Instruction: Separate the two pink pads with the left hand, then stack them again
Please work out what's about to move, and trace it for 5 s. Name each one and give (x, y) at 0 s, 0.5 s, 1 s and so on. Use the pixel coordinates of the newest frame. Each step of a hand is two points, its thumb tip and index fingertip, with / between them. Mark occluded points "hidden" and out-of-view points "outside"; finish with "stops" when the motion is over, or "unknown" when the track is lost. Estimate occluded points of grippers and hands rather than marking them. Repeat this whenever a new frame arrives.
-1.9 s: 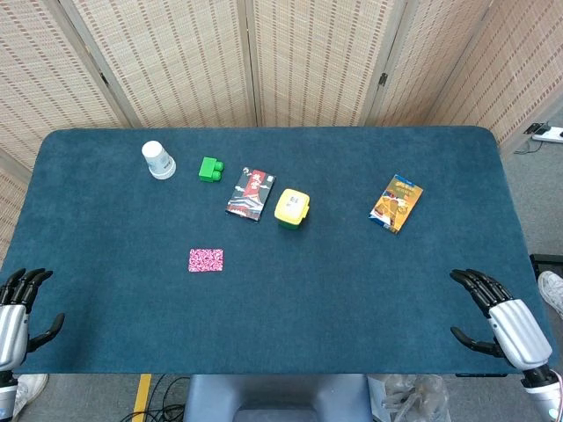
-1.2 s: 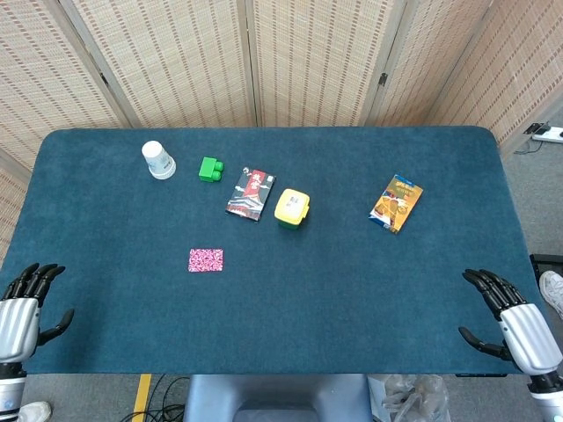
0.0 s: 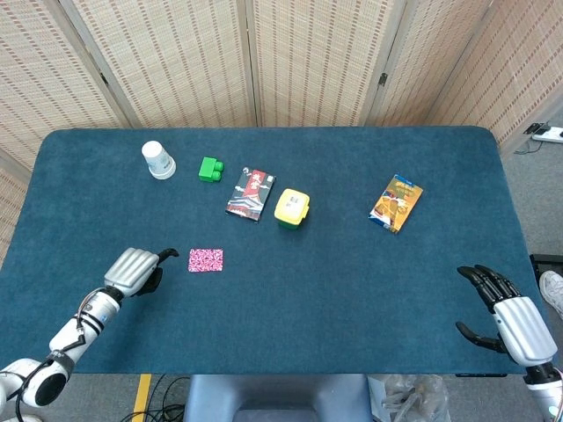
pink patterned pad: (206, 260) (206, 260) (206, 260) (205, 267) (207, 279) (208, 285) stops
pink patterned pad: hidden hidden hidden (207, 261) (207, 262) (207, 262) (207, 262) (205, 263) (189, 268) (184, 269) (184, 269)
left robot hand: (161, 270)/(178, 255) (179, 271)/(195, 254) (184, 268)/(199, 253) (185, 276)/(200, 261) (187, 289)/(202, 275) (190, 298)/(207, 283) (195, 280)/(211, 263) (194, 278)/(208, 262) (176, 281)/(190, 265) (164, 281)/(178, 266) (182, 285)/(197, 270)

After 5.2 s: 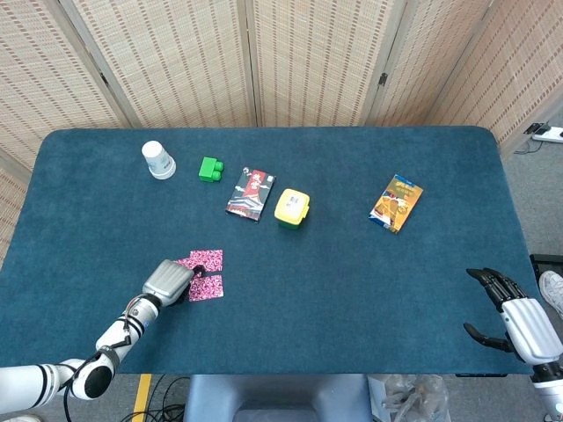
pink patterned pad: (184, 269) (181, 268) (165, 269) stops
left robot hand: (189, 287)/(204, 272) (184, 288)/(198, 273) (170, 287)/(183, 273) (169, 283)/(182, 268) (180, 281)/(185, 257) (193, 279)/(191, 245) (194, 273)/(204, 240) (200, 267)/(207, 239) (200, 268)/(207, 243) stops

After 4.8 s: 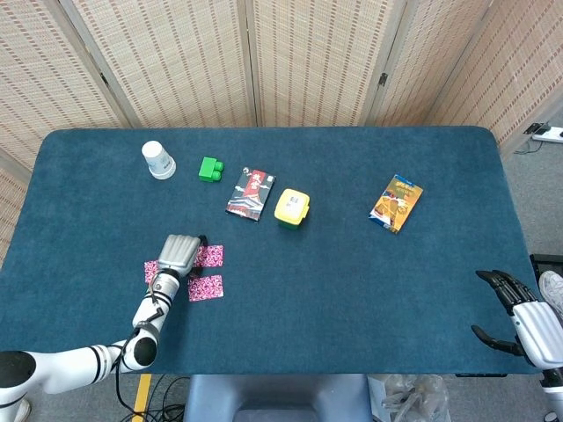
pink patterned pad: (207, 256) (204, 256) (199, 256) (197, 275) (208, 287) stops
left robot hand: (201, 268)/(207, 244) (199, 268)/(204, 244) (193, 268)/(198, 244) (189, 288)/(195, 263) (201, 300)/(208, 274) (200, 300)/(205, 275) (201, 301)/(206, 273) (186, 287)/(190, 258) (168, 282)/(173, 254) (165, 282)/(168, 257) (164, 282)/(166, 258)

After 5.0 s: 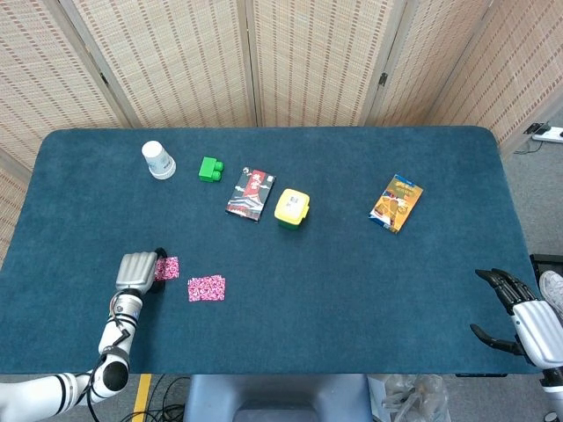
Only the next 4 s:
pink patterned pad: (162, 269) (164, 268) (170, 270) (187, 277) (203, 285) (207, 288) stops
left robot hand: (164, 282)/(166, 258) (165, 281)/(168, 257) (169, 283)/(174, 259) (186, 289)/(191, 266) (200, 296)/(205, 272) (204, 299)/(210, 274) (205, 298)/(212, 271) (196, 290)/(201, 258) (165, 268)/(166, 236)

